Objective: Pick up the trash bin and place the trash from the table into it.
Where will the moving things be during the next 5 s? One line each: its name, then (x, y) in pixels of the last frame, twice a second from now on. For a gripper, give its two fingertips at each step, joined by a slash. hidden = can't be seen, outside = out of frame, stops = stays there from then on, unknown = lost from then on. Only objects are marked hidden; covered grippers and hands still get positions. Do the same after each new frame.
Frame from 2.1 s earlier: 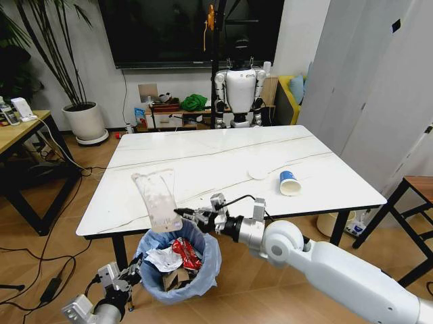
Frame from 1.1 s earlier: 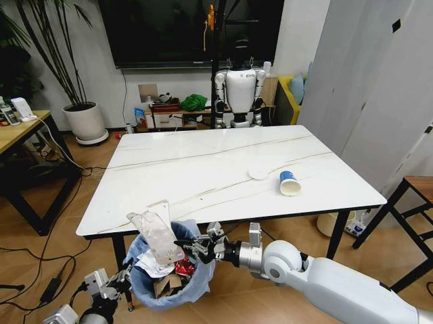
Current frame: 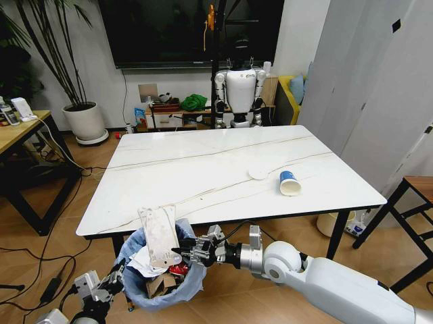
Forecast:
right gripper: (171, 250)/(178, 241) (176, 252)/(188, 234) (196, 233)/(209, 216) (234, 201)/(248, 191) (260, 187)/(278, 183) (273, 186)/(293, 186) (277, 187)/(298, 187) (276, 185)/(295, 186) (277, 184)/(292, 185) (282, 184)/(286, 184) (278, 181)/(281, 181)

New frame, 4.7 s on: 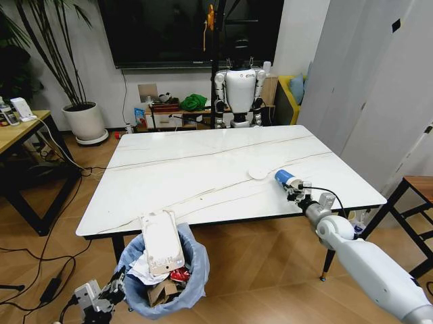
blue paper cup: (289, 181) (280, 175) (261, 178) (220, 219) (189, 245) (179, 252) (168, 260) (162, 276) (160, 287) (157, 286) (152, 282)
right gripper: (281, 182)/(285, 184) (275, 180)/(278, 180) (258, 188)/(260, 188) (221, 235)/(224, 234) (191, 262)/(194, 259) (182, 267)/(184, 265) (173, 272)/(175, 270) (173, 278)/(178, 261) (205, 239)/(218, 215) (243, 211)/(261, 193) (272, 209)/(293, 198)

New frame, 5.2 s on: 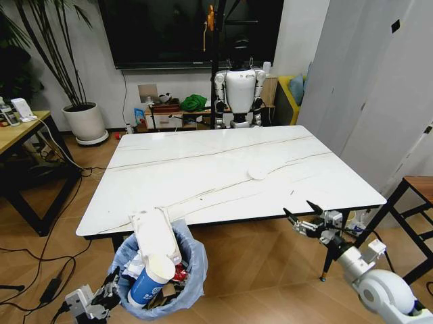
trash bin with blue liner: (158, 272) (161, 274) (163, 275) (164, 277) (165, 281) (166, 284) (169, 286) stops
white translucent plastic package: (156, 239) (158, 240) (160, 241) (161, 244) (162, 248) (163, 252) stops
blue paper cup: (151, 281) (154, 282) (156, 283) (157, 287) (158, 291) (158, 296) (161, 297) stops
white round cup lid: (258, 173) (256, 174) (250, 174) (247, 174) (244, 174) stops
left gripper: (117, 267)/(120, 268) (120, 269)/(123, 269) (122, 269)/(125, 270) (123, 273)/(126, 273) (124, 277)/(127, 277) (125, 281)/(128, 281) (128, 283)/(131, 283) stops
right gripper: (283, 208)/(306, 200) (282, 220)/(305, 213) (282, 221)/(305, 214) (273, 211)/(295, 204) (261, 199)/(282, 190) (249, 186)/(269, 177) (231, 185)/(247, 172) (230, 183)/(246, 172) stops

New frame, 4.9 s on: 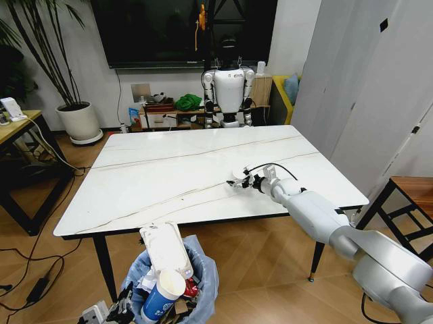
white round cup lid: (242, 173) (242, 173) (243, 173) (242, 173) (243, 172) (241, 168) (228, 162) (220, 165) (214, 178) (202, 211) (176, 246)
right gripper: (227, 182)/(243, 172) (228, 182)/(242, 173) (234, 180)/(239, 177) (236, 179)/(238, 178) (237, 178)/(239, 177) (235, 175)/(237, 174) (223, 170)/(225, 169) (215, 173)/(217, 171) (209, 188)/(212, 186) (198, 222)/(200, 220) (172, 260)/(175, 257)

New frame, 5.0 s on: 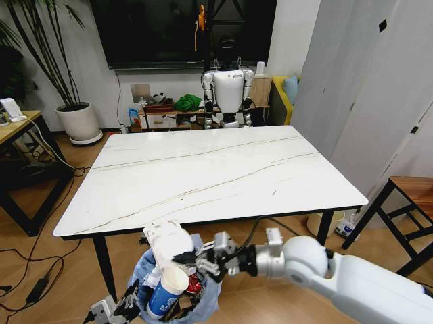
trash bin with blue liner: (174, 282) (174, 281) (173, 280) (172, 279) (171, 280) (168, 281) (166, 283) (167, 282) (160, 282) (162, 283) (166, 282)
blue paper cup: (167, 293) (167, 292) (166, 292) (166, 291) (163, 292) (159, 293) (156, 295) (157, 293) (151, 293) (154, 294) (157, 293)
white round cup lid: (176, 246) (160, 258) (169, 258) (173, 262) (175, 267) (173, 271) (172, 274) (173, 274) (168, 274) (172, 276) (176, 275)
left gripper: (136, 279)/(139, 280) (136, 279)/(139, 280) (135, 279)/(137, 279) (134, 278)/(137, 279) (132, 277)/(134, 278) (128, 277)/(130, 277) (125, 276)/(128, 277) (127, 275)/(130, 276) (121, 275)/(124, 275) (125, 275)/(128, 275) (129, 273)/(132, 274)
right gripper: (172, 260)/(175, 257) (155, 271)/(157, 268) (163, 271)/(165, 267) (167, 277)/(171, 262) (196, 262)/(205, 242) (262, 213)/(280, 200) (325, 179)/(353, 171) (368, 199)/(402, 195) (370, 220)/(405, 212) stops

